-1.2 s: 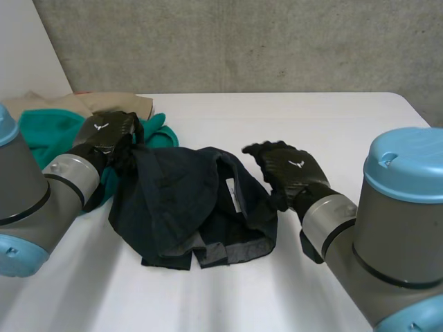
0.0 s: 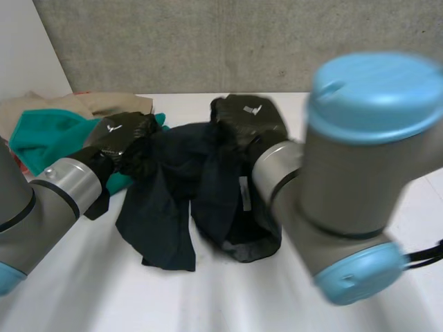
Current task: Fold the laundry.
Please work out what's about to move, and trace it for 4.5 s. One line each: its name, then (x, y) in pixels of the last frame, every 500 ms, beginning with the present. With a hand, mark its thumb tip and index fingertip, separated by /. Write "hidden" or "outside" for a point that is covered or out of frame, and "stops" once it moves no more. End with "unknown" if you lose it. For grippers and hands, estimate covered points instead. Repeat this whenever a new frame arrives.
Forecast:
dark navy shorts: (199, 194) (206, 197) (213, 201) (215, 199) (203, 180) (210, 172) (217, 164) (232, 176) (239, 183) (238, 180)
left black-gloved robot hand: (143, 166)/(155, 140) (161, 186)/(167, 161) (179, 206)/(179, 181) (183, 205)/(181, 181) (141, 130)/(153, 107) (135, 80)/(149, 63) (129, 31)/(145, 19) (151, 51)/(158, 6) (159, 189)/(173, 135) (155, 266)/(175, 223)
right black-gloved robot hand: (226, 143)/(215, 123) (246, 151)/(235, 129) (267, 158)/(255, 135) (292, 156)/(278, 132) (327, 113)/(307, 92) (328, 77)/(312, 56) (329, 42)/(317, 20) (308, 75)/(300, 22) (320, 178)/(301, 124) (328, 234)/(302, 194)

